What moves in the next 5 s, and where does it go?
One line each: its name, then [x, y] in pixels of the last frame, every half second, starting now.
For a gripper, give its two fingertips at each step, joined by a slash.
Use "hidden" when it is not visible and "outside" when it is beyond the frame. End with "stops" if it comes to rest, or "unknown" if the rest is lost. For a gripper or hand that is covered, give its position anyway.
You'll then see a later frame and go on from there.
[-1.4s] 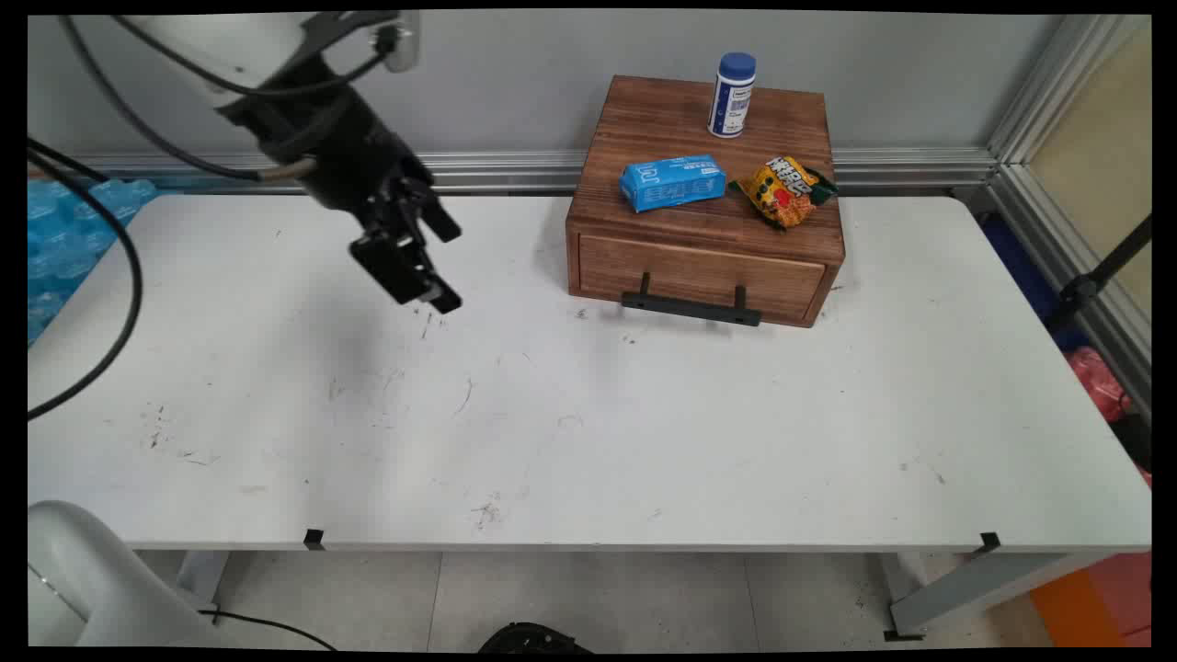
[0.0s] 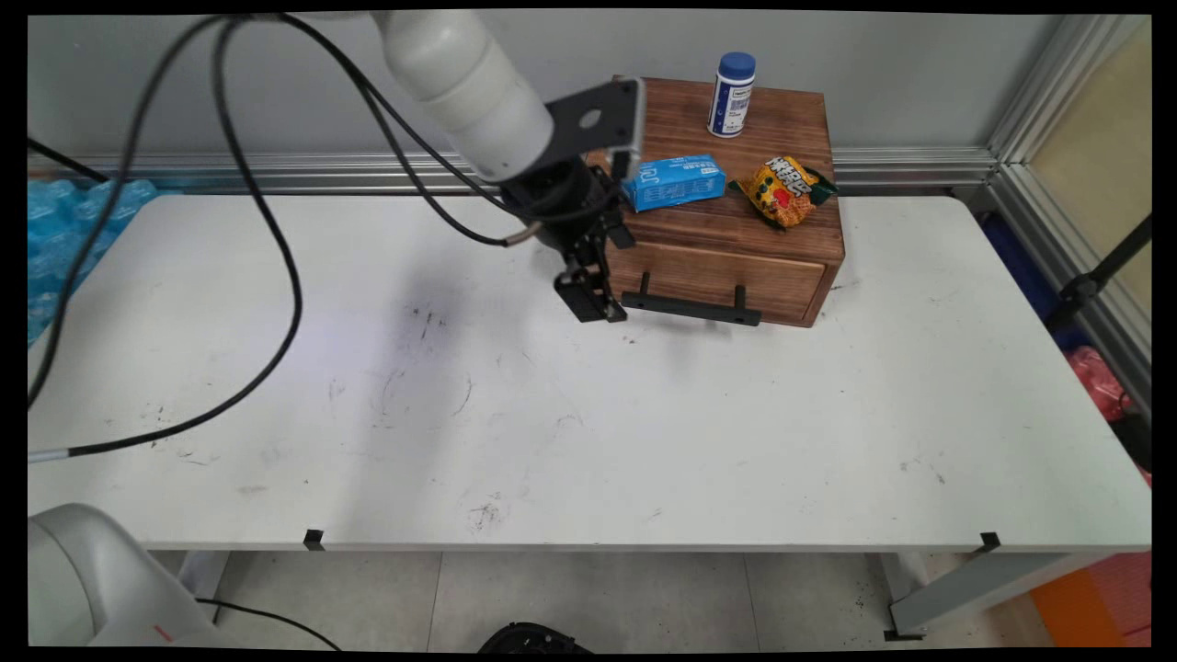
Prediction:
wooden drawer with black handle: [703, 219] [703, 219] [703, 219] [703, 219] [703, 219] [703, 219] [703, 222] [701, 234] [700, 248] [699, 265] [698, 286]
robot gripper: [627, 243]/[618, 316] [659, 261]/[649, 333] [683, 277]/[670, 347] [696, 288]/[685, 358] [701, 296]/[691, 366] [697, 304]/[688, 374] [695, 307]/[686, 379] [695, 321]/[687, 395] [693, 338]/[685, 415] [688, 360]/[679, 442] [679, 386]/[669, 473]

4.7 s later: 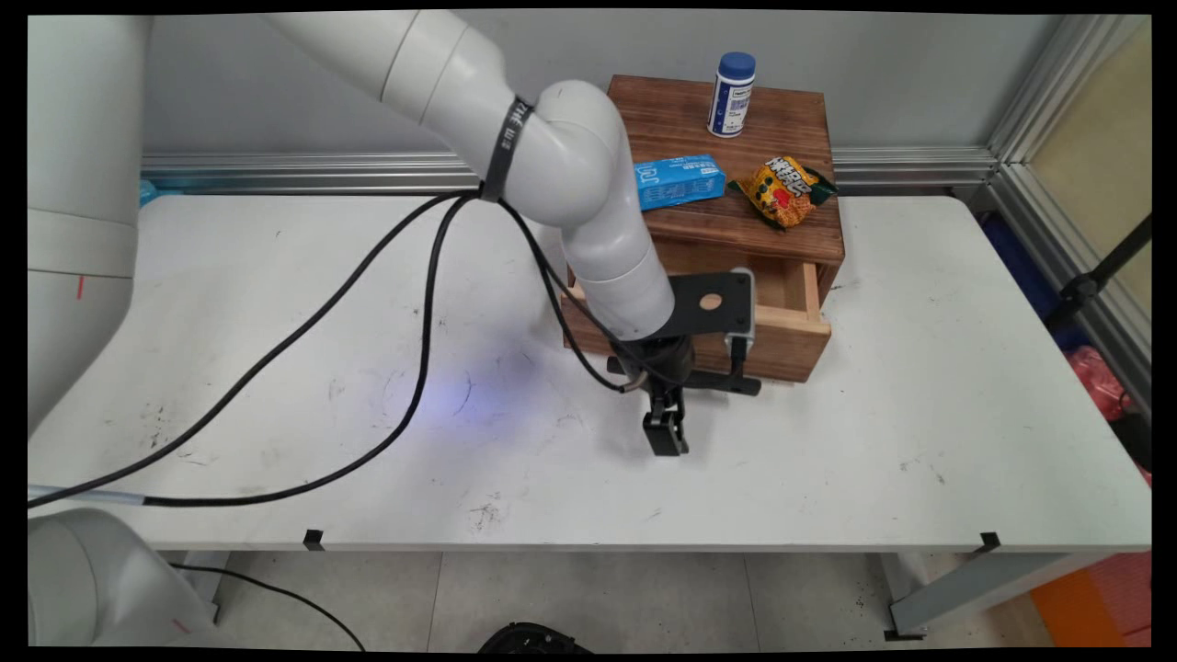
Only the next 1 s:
wooden drawer with black handle: [699, 270] [697, 294] [693, 320]
robot gripper: [686, 368]/[677, 451] [676, 396]/[665, 484] [666, 427]/[653, 519]

